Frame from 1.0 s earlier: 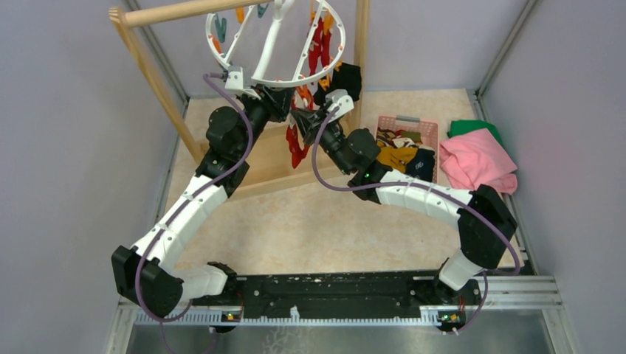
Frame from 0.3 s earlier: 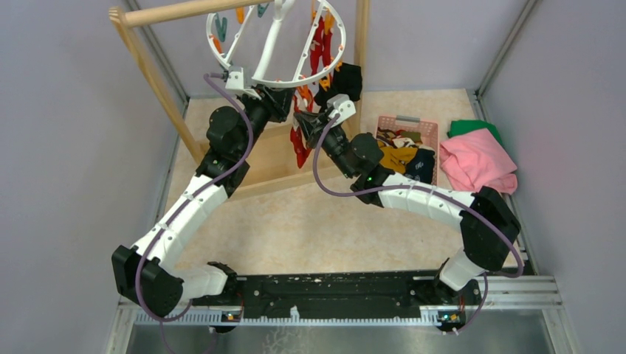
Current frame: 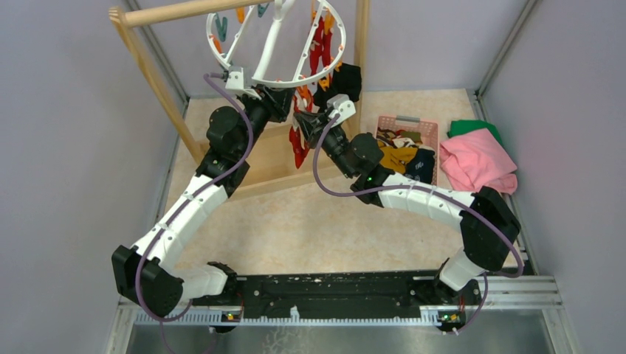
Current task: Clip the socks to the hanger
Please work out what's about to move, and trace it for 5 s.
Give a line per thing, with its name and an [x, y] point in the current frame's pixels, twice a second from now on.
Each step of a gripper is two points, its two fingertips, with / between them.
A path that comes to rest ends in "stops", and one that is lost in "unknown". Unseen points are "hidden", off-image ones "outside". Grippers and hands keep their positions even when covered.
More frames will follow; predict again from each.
red and white patterned sock: [306, 126] [306, 127] [306, 127] [308, 127] [311, 126] [314, 125] [318, 122] stops
red sock with white markings: [316, 48] [316, 48] [316, 48] [313, 48] [306, 49] [299, 50] stops
red sock: [327, 51] [327, 51] [327, 51] [325, 51] [319, 55] [314, 57] stops
robot's left gripper: [285, 86]/[292, 86] [285, 86]/[292, 86] [286, 87]/[293, 87] [286, 87]/[293, 87] [284, 87]/[296, 87] [276, 89]/[297, 91] [272, 128]/[293, 143] [284, 174]/[301, 193] [287, 180]/[304, 196] [287, 179]/[303, 193] [290, 165]/[307, 174]
robot's right gripper: [295, 112]/[295, 112] [294, 112]/[294, 112] [293, 112]/[294, 111] [294, 109]/[294, 108] [293, 109]/[294, 108] [294, 109]/[296, 108] [297, 136]/[315, 119] [320, 182]/[338, 160] [340, 183]/[358, 165] [357, 173]/[376, 162] [369, 173]/[388, 166]

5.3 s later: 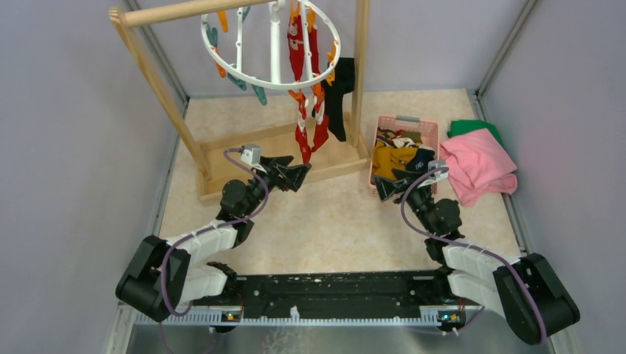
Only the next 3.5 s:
red and white patterned sock: [302, 133] [303, 125] [316, 115] [326, 117] [322, 128] [310, 134] [306, 130] [302, 131]
red and white patterned sock: [320, 123] [321, 122] [331, 116] [337, 115] [329, 114] [322, 118] stops
red sock with white markings: [295, 48] [293, 48] [293, 45] [276, 49] [291, 45] [291, 46] [295, 47] [297, 48]
red sock: [312, 54] [309, 52] [310, 48] [295, 49] [306, 51] [305, 51] [311, 52] [312, 53]
robot's left gripper: [293, 157]/[310, 163] [305, 149]/[311, 151] [333, 137]/[334, 137] [345, 141]/[346, 142] [331, 162]/[339, 171] [300, 175]/[315, 192] [281, 175]/[300, 187] [260, 170]/[278, 173]
robot's right gripper: [374, 174]/[393, 168] [372, 176]/[389, 170] [372, 175]/[390, 167] [373, 175]/[391, 167] [375, 175]/[394, 167] [380, 168]/[403, 167] [392, 156]/[415, 167] [375, 150]/[404, 156]

